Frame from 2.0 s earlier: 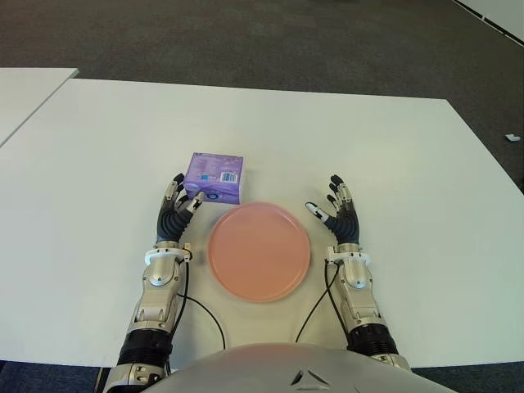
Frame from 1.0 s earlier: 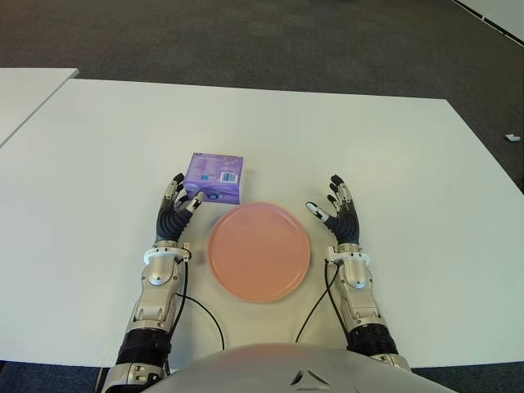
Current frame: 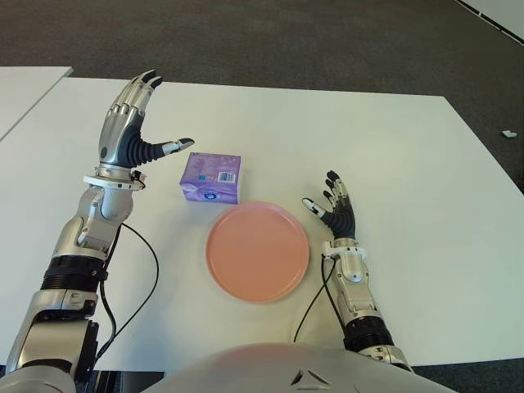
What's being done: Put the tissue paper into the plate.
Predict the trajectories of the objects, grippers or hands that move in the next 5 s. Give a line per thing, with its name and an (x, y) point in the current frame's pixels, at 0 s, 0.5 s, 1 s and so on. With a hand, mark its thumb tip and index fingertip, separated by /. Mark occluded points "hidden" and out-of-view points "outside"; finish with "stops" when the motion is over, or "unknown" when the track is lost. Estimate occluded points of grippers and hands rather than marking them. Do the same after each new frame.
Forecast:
left robot hand: (193, 142)/(161, 79) (208, 148)/(189, 86) (224, 181)/(232, 123) (222, 205)/(241, 157) (220, 213)/(243, 173) (220, 204)/(241, 163) (222, 189)/(239, 147) (222, 175)/(237, 129) (217, 181)/(230, 138) (216, 189)/(230, 147) (211, 199)/(223, 160)

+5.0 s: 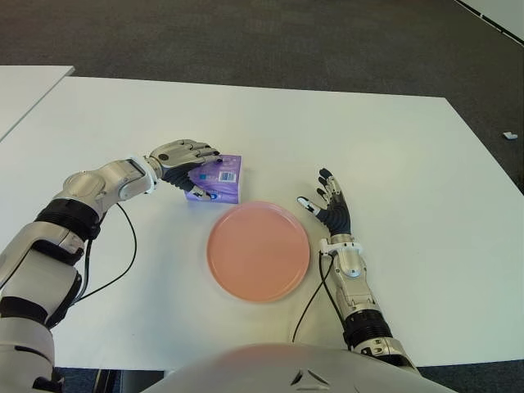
purple tissue pack: (213, 178) (213, 178) (215, 176) (217, 175) (219, 174) (221, 173) stops
left robot hand: (211, 199)/(223, 160) (213, 199)/(224, 160) (215, 198)/(225, 160) (219, 198)/(228, 159) (223, 197)/(230, 158) (228, 196)/(232, 157) (227, 195)/(231, 157) (227, 195)/(230, 157) (227, 194)/(229, 157) (227, 191)/(226, 157) (230, 189)/(225, 156)

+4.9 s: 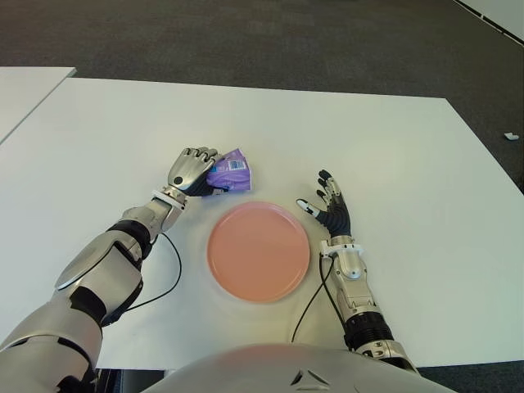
purple tissue pack: (224, 172) (228, 169) (235, 140) (250, 142) (273, 206) (269, 230) (267, 244) stops
left robot hand: (228, 190)/(224, 156) (234, 186)/(229, 152) (241, 162)/(232, 120) (255, 171)/(246, 116) (259, 232)/(273, 175) (256, 251)/(274, 204) (255, 262)/(276, 222) (256, 261)/(277, 222) (256, 260)/(278, 223) (259, 267)/(287, 220) (261, 269)/(290, 214)

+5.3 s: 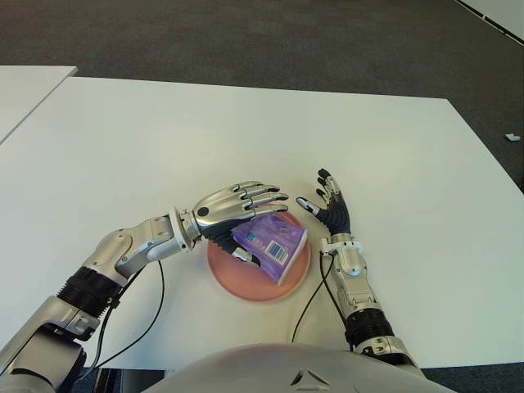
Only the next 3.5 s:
left robot hand: (260, 264)/(288, 208) (240, 225)/(255, 169) (220, 186)/(223, 129) (208, 166)/(200, 121) (209, 175)/(196, 153) (215, 179)/(202, 158) stops

